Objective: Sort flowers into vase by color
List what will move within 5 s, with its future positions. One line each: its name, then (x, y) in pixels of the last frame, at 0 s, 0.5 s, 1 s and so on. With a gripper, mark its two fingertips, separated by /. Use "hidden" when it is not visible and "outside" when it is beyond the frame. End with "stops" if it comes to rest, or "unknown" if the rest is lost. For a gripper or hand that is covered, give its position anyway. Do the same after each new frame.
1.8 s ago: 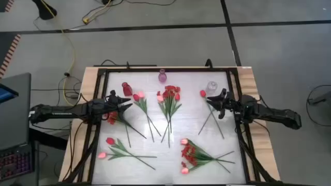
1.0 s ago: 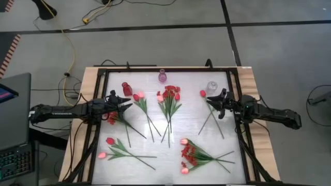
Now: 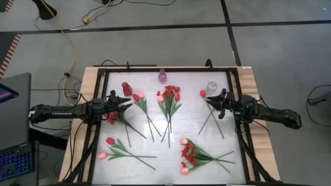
robot's left gripper: (131, 100)/(133, 104) (131, 100)/(133, 104) (131, 100)/(133, 104) (132, 103)/(133, 105) (133, 106)/(134, 108) (132, 98)/(133, 102) (137, 108)/(138, 112) (140, 113)/(141, 118) (148, 113)/(147, 118) stops
robot's right gripper: (206, 101)/(207, 98) (206, 101)/(207, 98) (206, 101)/(207, 98) (208, 98)/(208, 95) (210, 95)/(210, 92) (208, 92)/(208, 89) (190, 96)/(191, 93) (172, 117)/(172, 112) (199, 116)/(202, 113) (208, 108)/(213, 108) (208, 115)/(212, 115)

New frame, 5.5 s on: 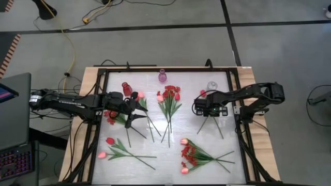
pink tulip: (213, 112) (211, 113) (211, 112) (221, 107) (212, 74) (211, 61) (210, 55) (210, 57) (209, 59) (207, 64) (206, 68)
clear glass vase: (212, 88) (210, 87) (206, 86) (203, 84) (203, 84) (203, 84) (203, 84) (202, 86) (202, 87) stops
robot's left gripper: (148, 111)/(147, 116) (148, 111)/(147, 116) (147, 112)/(146, 117) (147, 112)/(146, 117) (148, 109)/(147, 114) (135, 87)/(136, 91) (134, 87)/(134, 91) (134, 88)/(134, 92) (134, 88)/(135, 92) stops
robot's right gripper: (208, 115)/(212, 116) (207, 115)/(210, 115) (210, 116)/(211, 116) (220, 110)/(221, 110) (210, 80)/(210, 80) (211, 62)/(212, 62) (209, 61)/(209, 61) (209, 63)/(209, 63) (207, 65)/(207, 65) (205, 74)/(206, 73) (204, 76)/(206, 76)

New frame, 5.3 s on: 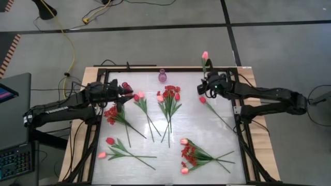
pink tulip: (125, 156) (125, 156) (125, 156) (125, 156) (125, 156) (125, 156) (125, 156) (125, 155) (127, 151) (131, 136) (135, 135)
red tulip: (128, 153) (128, 153) (128, 153) (128, 153) (128, 153) (128, 153) (128, 153) (129, 152) (130, 150) (132, 146) (132, 146)
robot's left gripper: (133, 92)/(134, 96) (133, 101)/(133, 105) (131, 114)/(131, 118) (128, 131)/(128, 136) (126, 155)/(124, 160) (126, 155)/(125, 160) (127, 154)/(126, 159) (126, 155)/(126, 155) (128, 153)/(128, 153) (131, 133)/(131, 133) (137, 136)/(137, 136)
robot's right gripper: (201, 80)/(205, 78) (204, 93)/(209, 89) (195, 112)/(199, 107) (179, 133)/(181, 128) (178, 135)/(180, 130) (178, 136)/(180, 130) (178, 136)/(180, 130) (179, 136)/(180, 130) (179, 137)/(181, 131) (176, 137)/(178, 131) (163, 131)/(164, 125)

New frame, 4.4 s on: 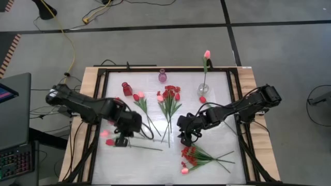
pink tulip: (130, 136) (134, 134) (139, 136) (140, 134) (142, 131) (142, 131) (143, 127) (144, 111) (144, 106) (143, 100) (142, 96)
robot's left gripper: (132, 136)/(132, 137) (135, 135)/(135, 135) (140, 136)/(140, 136) (142, 133)/(142, 133) (144, 129)/(144, 129) (144, 128)/(144, 128) (148, 124)/(146, 128) (143, 115)/(142, 122) (140, 110)/(139, 114) (150, 109)/(150, 116) (154, 108)/(154, 117)
robot's right gripper: (178, 137)/(179, 131) (165, 130)/(165, 124) (159, 137)/(159, 131) (156, 140)/(156, 135) (156, 138)/(156, 134) (156, 136)/(156, 135) (157, 134)/(157, 134) (159, 118)/(160, 117) (159, 111)/(160, 110) stops

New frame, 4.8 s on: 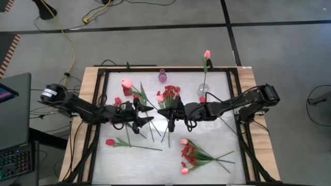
pink tulip: (143, 96) (142, 97) (141, 98) (141, 98) (142, 98) (154, 94) (176, 86) (197, 79) (202, 73) stops
robot's left gripper: (154, 108)/(154, 117) (154, 106)/(154, 115) (154, 102)/(154, 110) (154, 102)/(154, 109) (154, 105)/(154, 105) (154, 104)/(154, 104) (172, 92)/(172, 92) (202, 83)/(202, 83) (206, 76)/(206, 76) stops
robot's right gripper: (158, 111)/(158, 111) (158, 112)/(158, 112) (158, 114)/(158, 113) (157, 112)/(158, 111) (157, 112)/(158, 111) (161, 111)/(162, 107) (192, 102)/(196, 96) (208, 101)/(213, 96) (216, 96)/(222, 92) stops

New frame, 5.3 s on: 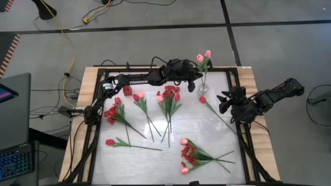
pink tulip: (202, 71) (201, 72) (201, 73) (199, 76) (197, 78) stops
robot's left gripper: (203, 76)/(203, 76) (202, 76)/(202, 76) (202, 77)/(202, 77) (201, 78)/(201, 78) (200, 76)/(201, 79) (191, 74)/(192, 80) (161, 74)/(163, 82) (144, 98)/(145, 105) (148, 118)/(148, 126) (150, 125)/(149, 133) (151, 125)/(149, 133)
robot's right gripper: (217, 95)/(222, 92) (216, 95)/(221, 92) (216, 95)/(220, 92) (215, 95)/(220, 92) (215, 95)/(220, 92) (215, 96)/(220, 93) (212, 101)/(216, 97) (197, 115)/(199, 109) (199, 147)/(200, 142) (205, 155)/(208, 150) (207, 157)/(209, 152)

